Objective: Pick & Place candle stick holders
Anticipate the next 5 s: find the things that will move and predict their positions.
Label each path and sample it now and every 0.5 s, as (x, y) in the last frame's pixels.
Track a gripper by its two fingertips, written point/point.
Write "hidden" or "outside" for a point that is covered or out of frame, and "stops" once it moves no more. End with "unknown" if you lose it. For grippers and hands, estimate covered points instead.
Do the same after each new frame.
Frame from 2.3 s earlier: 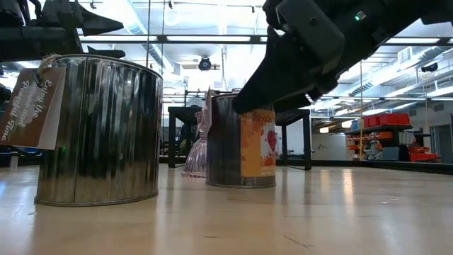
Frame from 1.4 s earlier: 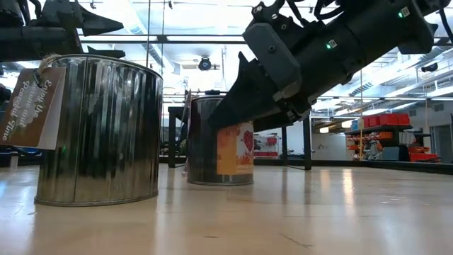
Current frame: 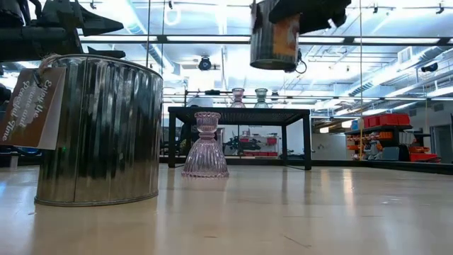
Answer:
metal tin with orange label: (275, 34) (273, 63) (272, 87) (272, 89) (266, 84) (261, 84) (262, 90) (265, 93) stops
robot's right gripper: (269, 21)/(282, 34) (265, 63)/(280, 66) (265, 79)/(280, 84) (264, 82)/(279, 87) (260, 74)/(274, 82) (246, 76)/(260, 84) (252, 83)/(267, 89) (255, 88)/(271, 93) (256, 90)/(274, 95) (265, 77)/(283, 84) (286, 56)/(298, 72)

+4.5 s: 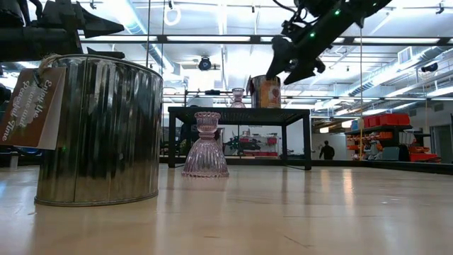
robot's left gripper: (124, 55)/(123, 29) (125, 53)/(122, 24) (128, 65)/(120, 44) (127, 91)/(114, 70) (117, 134)/(98, 123) (117, 141)/(100, 132) (120, 137)/(104, 127) (123, 136)/(108, 126) (133, 136)/(118, 125) (141, 139)/(128, 130) (152, 140)/(142, 132)
robot's right gripper: (265, 77)/(283, 84) (286, 56)/(298, 72) (297, 29)/(301, 55) (298, 31)/(304, 55) stops

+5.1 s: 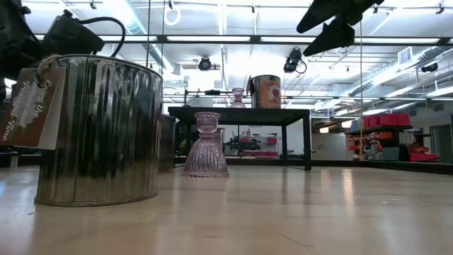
metal tin with grey floral label: (151, 144) (161, 144) (159, 142) (165, 103) (193, 48) (214, 67) (228, 86) (233, 88) stops
robot's left gripper: (157, 140)/(147, 132) (168, 147)/(161, 143) (167, 146)/(157, 139) (169, 110)/(162, 95) (195, 44)/(201, 33) (209, 75)/(220, 65) (225, 89)/(238, 83) (225, 92)/(239, 86) (227, 92)/(241, 85) stops

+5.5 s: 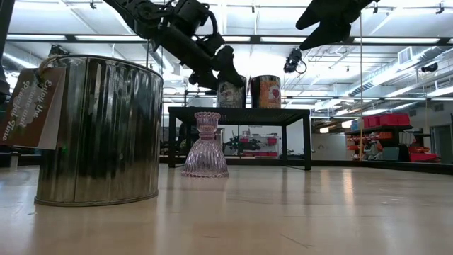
pink glass candlestick holder: (206, 145) (206, 145) (206, 145) (206, 145) (206, 145) (206, 145) (207, 145) (205, 106) (186, 60) (177, 63) (185, 81)
robot's left gripper: (226, 88)/(242, 82) (225, 74)/(240, 66) (211, 59)/(213, 39) (181, 102)/(177, 97) (193, 117)/(197, 110) (209, 131)/(216, 128) (212, 131)/(214, 129) (214, 102)/(215, 97) (177, 34)/(179, 28) (172, 57)/(175, 53) (185, 74)/(188, 71)
robot's right gripper: (295, 29)/(300, 49) (295, 29)/(300, 49) (299, 27)/(301, 50) (302, 19)/(302, 48) (300, 17)/(300, 47) (298, 17)/(300, 46) (297, 18)/(299, 46) (297, 19)/(299, 47) (297, 19)/(300, 47) (294, 23)/(300, 48) (290, 16)/(295, 41)

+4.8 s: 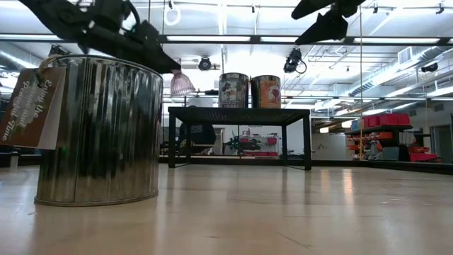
pink glass candlestick holder: (180, 79) (191, 85) (201, 92) (210, 97) (212, 97) (215, 96) stops
robot's left gripper: (176, 71)/(179, 67) (199, 81)/(202, 79) (209, 90)/(213, 89) (208, 92)/(212, 90) (213, 89)/(217, 86) (212, 89)/(217, 86) (214, 87)/(219, 85) (214, 88)/(218, 85) (211, 88)/(219, 85) (206, 68)/(214, 64) (173, 35)/(169, 19)

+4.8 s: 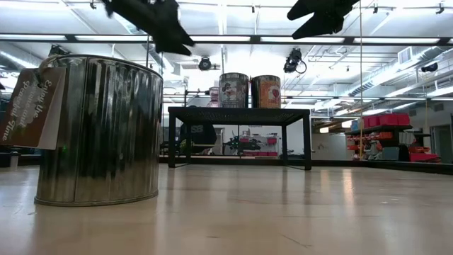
ribbed metal tin with brown tag: (99, 130) (99, 130) (99, 130) (99, 130) (99, 130) (99, 130) (99, 130) (99, 130) (100, 130) (114, 131) (132, 132)
robot's left gripper: (189, 52)/(193, 44) (149, 5)/outside (117, 23)/outside (85, 39)/(21, 0) (97, 66)/(43, 41) (104, 52)/(49, 24) (123, 75)/(71, 44) (113, 79)/(34, 28) (128, 102)/(48, 65) (146, 122)/(77, 98) (171, 125)/(119, 95)
robot's right gripper: (287, 18)/(293, 37) (286, 18)/(292, 37) (287, 15)/(292, 38) (287, 11)/(291, 36) (286, 8)/(290, 34) (284, 4)/(288, 31) stops

